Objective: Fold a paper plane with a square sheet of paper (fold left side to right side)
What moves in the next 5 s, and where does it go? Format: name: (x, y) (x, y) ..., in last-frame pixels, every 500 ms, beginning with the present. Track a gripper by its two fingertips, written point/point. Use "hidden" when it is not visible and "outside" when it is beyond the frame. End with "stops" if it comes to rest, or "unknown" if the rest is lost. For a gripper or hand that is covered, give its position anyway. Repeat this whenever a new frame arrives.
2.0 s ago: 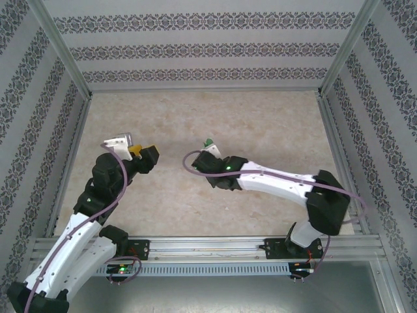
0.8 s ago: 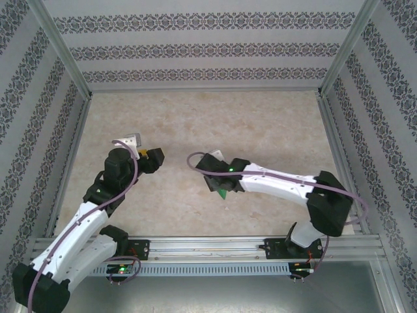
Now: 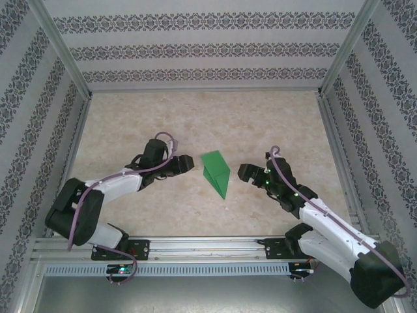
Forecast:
green folded paper: (216, 172) (216, 172) (214, 172) (205, 175) (205, 177) (206, 178) (206, 181) stops
robot's left gripper: (186, 166)/(194, 163) (202, 166)/(208, 163) (208, 163)/(208, 163) (199, 163)/(199, 163) (200, 167)/(200, 167) (198, 168)/(198, 168) (198, 169)/(198, 169) (190, 169)/(193, 168) (191, 177)/(197, 181) (203, 194)/(210, 200) (207, 194)/(214, 201)
robot's right gripper: (242, 168)/(260, 174) (248, 171)/(263, 179) (247, 172)/(261, 180) (225, 172)/(237, 175) (206, 174)/(213, 174) (207, 170)/(212, 170) (206, 164)/(209, 164) (213, 167)/(213, 167) (216, 167)/(216, 167) stops

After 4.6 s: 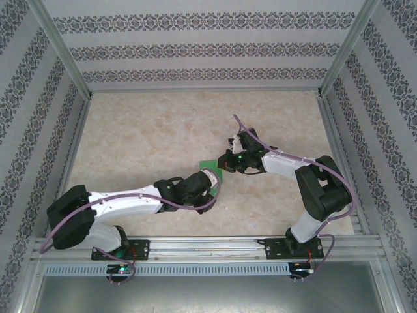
green folded paper: (208, 181) (207, 182) (207, 183) (209, 183) (213, 183) (214, 182) (213, 178) (214, 177) stops
robot's left gripper: (205, 194)/(212, 200) (207, 194)/(213, 200) (206, 193)/(210, 197) (209, 196)/(209, 196) (211, 198)/(211, 198) (211, 192)/(211, 192) (211, 188)/(211, 188) (213, 185)/(213, 185) stops
robot's right gripper: (217, 166)/(217, 166) (217, 168)/(217, 168) (217, 169)/(217, 169) (218, 169)/(218, 170) (238, 161)/(245, 165) (241, 171)/(248, 174) (227, 171)/(234, 174) (221, 171)/(228, 175) (219, 170)/(226, 173) (217, 173)/(223, 177) (215, 174)/(220, 176)

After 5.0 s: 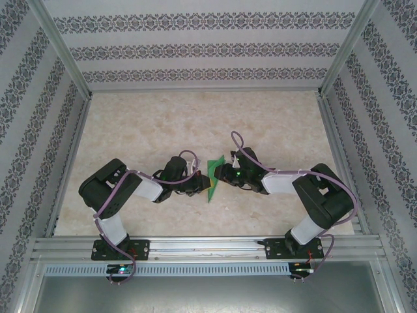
robot's left gripper: (213, 184)/(213, 184) (213, 184)/(213, 184) (211, 186)/(213, 185) (203, 181)/(208, 178) (207, 178)/(210, 177) stops

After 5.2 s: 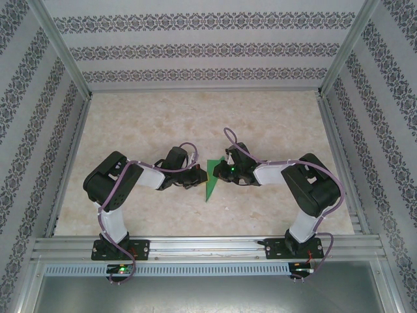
robot's left gripper: (208, 180)/(208, 180) (206, 178)/(208, 178) (202, 176)/(202, 176) (213, 183)/(213, 183) (211, 190)/(211, 190) (211, 192)/(211, 192) (209, 194)/(209, 194) (207, 195)/(207, 195) stops
robot's right gripper: (214, 174)/(215, 174) (215, 175)/(216, 175) (215, 175)/(216, 175) (215, 175)/(215, 175) (215, 175)/(215, 175) (215, 175)/(215, 175) (213, 174)/(213, 174) (209, 180)/(209, 180) (211, 175)/(211, 175) (218, 164)/(218, 164) (224, 155)/(224, 155)

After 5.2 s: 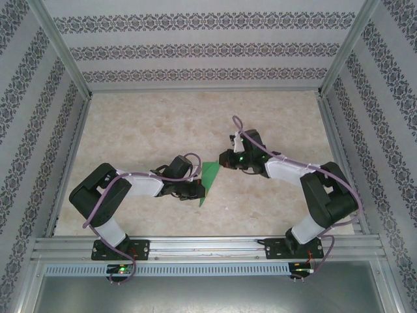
robot's left gripper: (205, 196)/(205, 196) (205, 196)/(205, 196) (206, 194)/(207, 194) (207, 195)/(208, 195) (207, 201)/(207, 201) (206, 202)/(206, 202) (205, 203)/(205, 203) (205, 206)/(205, 206) (203, 207)/(203, 207) (204, 197)/(204, 197) (204, 200)/(204, 200)
robot's right gripper: (219, 161)/(219, 161) (206, 183)/(206, 183) (206, 184)/(206, 184) (206, 184)/(206, 184) (206, 184)/(206, 184) (206, 184)/(206, 184) (206, 184)/(206, 184) (206, 184)/(206, 184) (206, 184)/(206, 184) (205, 184)/(206, 184) (207, 181)/(207, 181)

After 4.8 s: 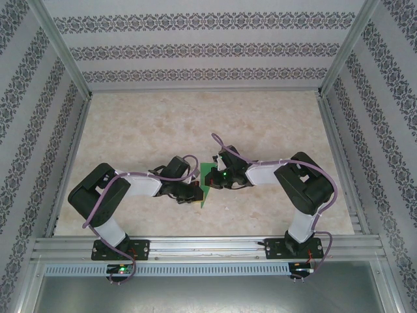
robot's left gripper: (204, 200)/(204, 200) (204, 200)/(204, 200) (205, 195)/(205, 195) (210, 190)/(210, 190) (210, 193)/(210, 193) (208, 197)/(208, 197) (204, 203)/(204, 203) (200, 210)/(200, 210) (197, 199)/(197, 199) (180, 173)/(184, 173) (158, 163)/(169, 163)
robot's right gripper: (205, 184)/(205, 184) (207, 174)/(207, 174) (208, 176)/(208, 176) (208, 176)/(208, 176) (208, 176)/(208, 176) (208, 176)/(208, 176) (208, 176)/(208, 176) (208, 176)/(208, 176) (210, 173)/(211, 174) (210, 167)/(222, 168) (200, 172)/(220, 172)

